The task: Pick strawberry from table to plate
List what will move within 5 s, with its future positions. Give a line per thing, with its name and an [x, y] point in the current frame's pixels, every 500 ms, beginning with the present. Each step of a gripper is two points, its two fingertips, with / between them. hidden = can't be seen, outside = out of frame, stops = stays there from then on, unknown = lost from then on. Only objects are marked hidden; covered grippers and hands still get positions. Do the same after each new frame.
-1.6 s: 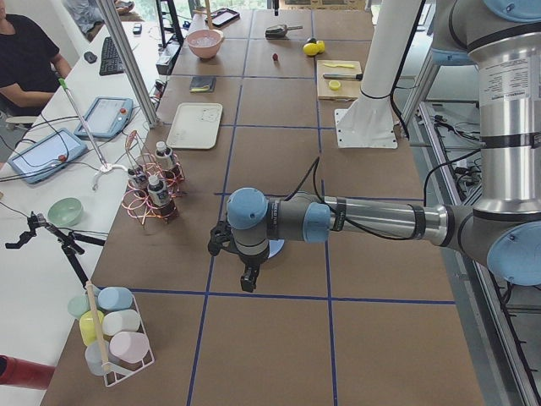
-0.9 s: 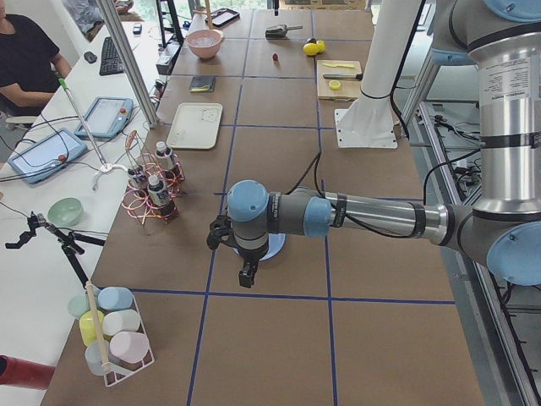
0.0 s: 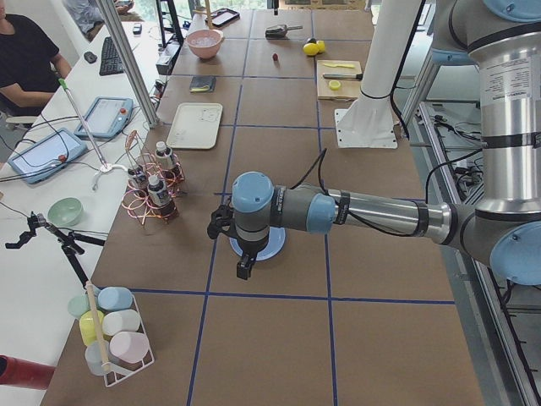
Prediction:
blue plate: [258, 239] [258, 239] [258, 239] [258, 238] [258, 234] [258, 229] [259, 224] [265, 188] [272, 145] [277, 120] [278, 118]
robot's left gripper: [247, 274]/[259, 247] [248, 272]/[261, 246] [248, 275]/[257, 251] [246, 273]/[254, 250] [249, 273]/[259, 250] [251, 270]/[259, 252] [253, 252]/[254, 250] [250, 204]/[250, 203] [265, 155]/[265, 154] [279, 138]/[279, 137] [279, 137]/[279, 136]

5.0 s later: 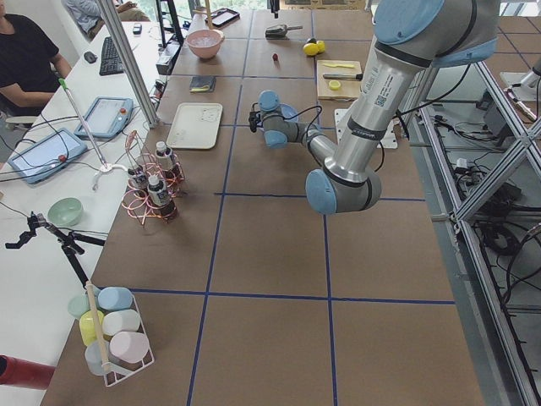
red strawberry: [276, 57] [276, 57] [276, 57] [276, 57] [276, 57] [276, 57] [276, 57] [276, 57] [275, 60] [275, 67] [279, 95]
robot's left gripper: [279, 137]/[279, 136] [280, 138]/[280, 137] [280, 140]/[280, 137] [276, 141]/[276, 126] [273, 140]/[273, 124] [273, 140]/[273, 125] [273, 141]/[273, 125] [273, 141]/[273, 125] [274, 141]/[273, 125] [269, 147]/[269, 131] [250, 164]/[253, 148]
robot's right gripper: [277, 24]/[274, 19] [278, 24]/[274, 19] [278, 25]/[275, 20] [278, 31]/[275, 26] [277, 49]/[276, 42] [275, 62]/[274, 55] [277, 66]/[276, 59] [277, 66]/[276, 61] [277, 64]/[276, 61] [276, 75]/[276, 72] [283, 105]/[283, 102]

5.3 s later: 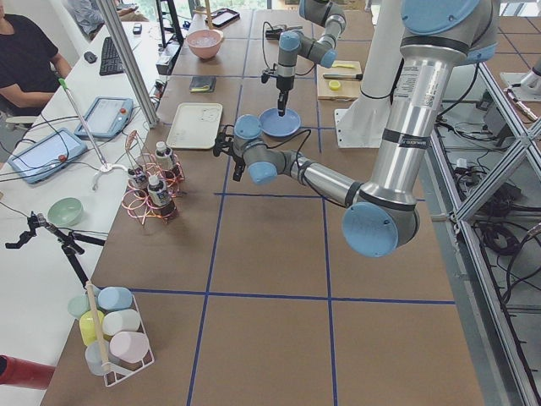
robot's left gripper: [238, 178]/[244, 161] [234, 184]/[241, 168] [235, 185]/[241, 168] [235, 185]/[241, 168] [235, 185]/[241, 168] [235, 186]/[242, 169] [237, 203]/[245, 186] [224, 238]/[237, 218] [214, 271]/[228, 245] [231, 271]/[241, 243] [240, 277]/[250, 248]
robot's right gripper: [282, 119]/[283, 116] [279, 125]/[281, 122] [279, 126]/[280, 123] [278, 128]/[280, 125] [279, 130]/[281, 124] [277, 128]/[282, 118] [273, 97]/[278, 90] [267, 56]/[268, 49] [265, 28]/[264, 21] [268, 21]/[266, 15] [274, 23]/[272, 16]

